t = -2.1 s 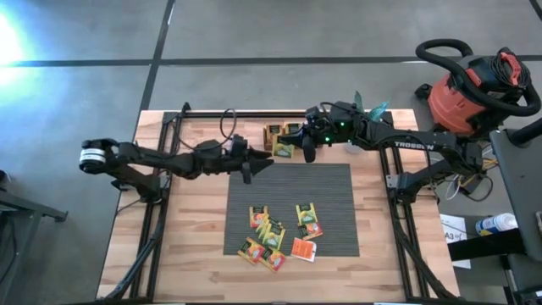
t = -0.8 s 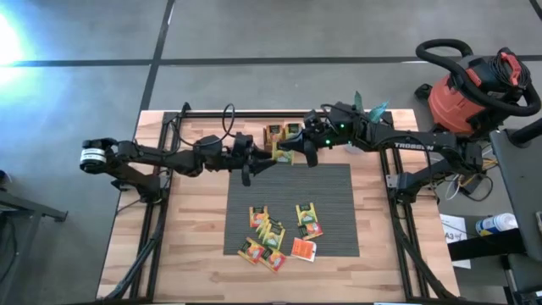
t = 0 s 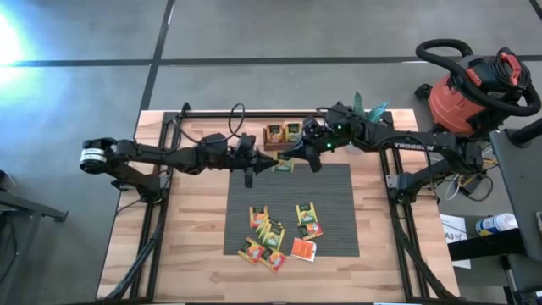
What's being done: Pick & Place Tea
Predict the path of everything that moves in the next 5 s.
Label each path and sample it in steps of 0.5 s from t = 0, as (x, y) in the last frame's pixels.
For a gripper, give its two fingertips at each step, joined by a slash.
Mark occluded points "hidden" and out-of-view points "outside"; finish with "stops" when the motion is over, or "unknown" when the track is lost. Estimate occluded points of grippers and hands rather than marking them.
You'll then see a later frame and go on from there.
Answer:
green tea packet: (284, 162) (284, 167) (283, 164) (285, 148) (290, 135) stops
robot's left gripper: (278, 160)/(278, 160) (278, 164)/(278, 164) (277, 161)/(277, 163) (272, 164)/(274, 168) (271, 172)/(273, 177) stops
robot's right gripper: (283, 153)/(283, 153) (288, 162)/(288, 162) (288, 158)/(288, 158) (290, 145)/(290, 145) (291, 132)/(291, 132) (293, 132)/(293, 132) (293, 127)/(293, 127) (299, 132)/(299, 132) (297, 135)/(297, 135) (295, 136)/(295, 136) (295, 133)/(297, 128)

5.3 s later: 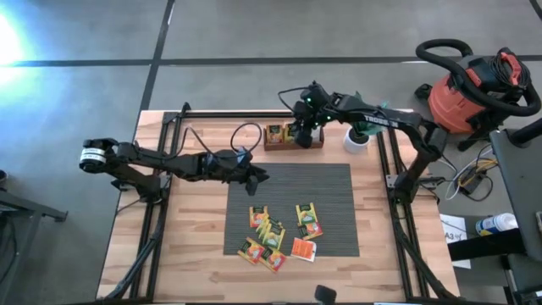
robot's left gripper: (266, 172)/(269, 176) (265, 173)/(268, 177) (265, 173)/(268, 177) (265, 173)/(268, 177) (265, 173)/(268, 177) (265, 173)/(268, 177) (265, 173)/(268, 177) (265, 175)/(269, 175) (266, 175)/(270, 174) (271, 178)/(274, 178) (271, 187)/(274, 187)
robot's right gripper: (292, 131)/(294, 125) (283, 154)/(283, 150) (281, 160)/(281, 157) (277, 165)/(278, 163) (275, 169)/(276, 167) (282, 184)/(282, 181) (303, 184)/(303, 181) (324, 183)/(324, 181) (326, 183)/(326, 180) (326, 190)/(326, 188) (326, 202)/(326, 199)

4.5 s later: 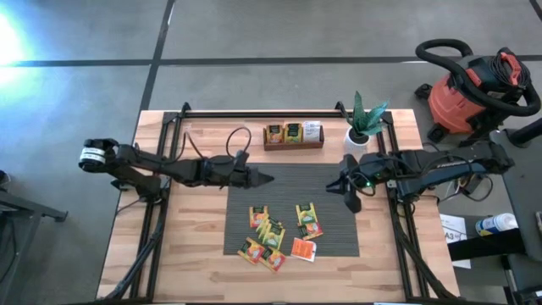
robot's left gripper: (271, 178)/(274, 178) (271, 187)/(274, 187) (272, 190)/(274, 190) (271, 191)/(274, 191) (271, 191)/(274, 191) (271, 191)/(274, 191) (265, 197)/(268, 198) (258, 217)/(261, 220) (259, 216)/(262, 220) (260, 216)/(263, 220) (266, 216)/(269, 219)
robot's right gripper: (326, 190)/(326, 188) (326, 202)/(326, 199) (328, 206)/(328, 204) (328, 206)/(328, 204) (328, 206)/(328, 204) (328, 207)/(328, 204) (311, 215)/(311, 212) (300, 215)/(301, 213) (298, 217)/(299, 216) (296, 218)/(298, 217) (298, 223)/(299, 222)

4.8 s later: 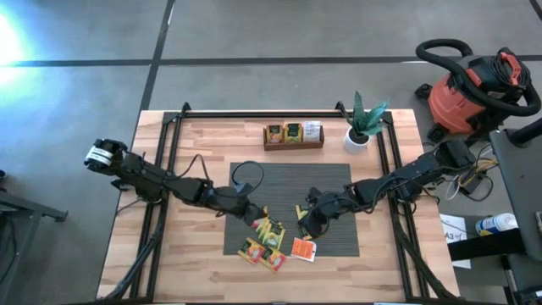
robot's left gripper: (264, 213)/(267, 215) (264, 224)/(267, 226) (264, 224)/(267, 226) (264, 224)/(267, 226) (263, 225)/(266, 228) (260, 234)/(264, 236) (264, 241)/(268, 243) (262, 246)/(265, 248) (263, 249)/(267, 251) (267, 248)/(271, 250) (268, 248)/(272, 250)
robot's right gripper: (298, 223)/(299, 222) (297, 223)/(298, 221) (295, 218)/(295, 216) (294, 214)/(295, 213) (288, 223)/(290, 221) (286, 228)/(287, 226) stops

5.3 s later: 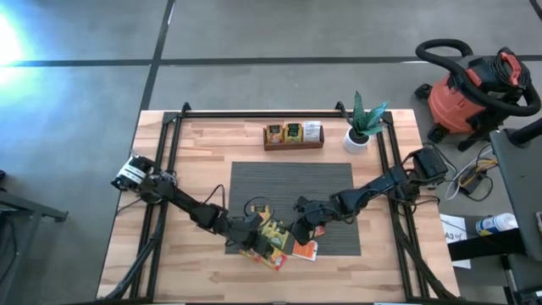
green tea packet: (277, 236) (278, 236) (279, 236) (278, 234) (278, 234) (282, 234) (292, 196) (294, 137) stops
robot's left gripper: (270, 249)/(274, 250) (270, 242)/(274, 244) (269, 242)/(273, 244) (270, 239)/(274, 241) (270, 238)/(274, 240) (274, 235)/(278, 237) (261, 210)/(265, 213) (252, 185)/(256, 187) (254, 168)/(258, 170) (252, 152)/(256, 153) (251, 151)/(255, 152)
robot's right gripper: (288, 229)/(288, 228) (288, 230)/(288, 228) (290, 229)/(291, 227) (286, 233)/(287, 231) (280, 234)/(281, 232) (283, 232)/(283, 232) (295, 194)/(295, 194) (297, 134)/(297, 134) (296, 132)/(296, 132) (297, 135)/(297, 135) (298, 137)/(298, 137)

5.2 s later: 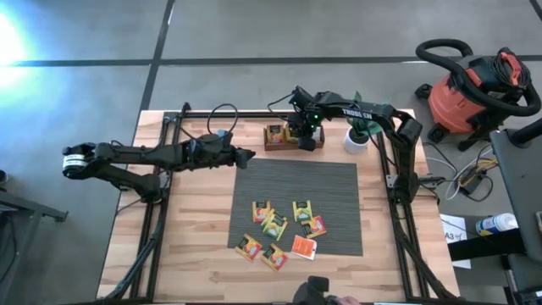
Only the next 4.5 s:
robot's left gripper: (251, 151)/(255, 152) (250, 154)/(254, 155) (245, 165)/(250, 166) (247, 181)/(251, 184) (263, 204)/(266, 207) (270, 234)/(274, 236) (267, 233)/(272, 235) (268, 229)/(272, 231) stops
robot's right gripper: (298, 137)/(298, 136) (296, 126)/(297, 121) (297, 142)/(298, 139) (293, 180)/(294, 177) (293, 204)/(293, 201) (289, 219)/(289, 216) (287, 219)/(288, 217) (287, 224)/(288, 222) stops

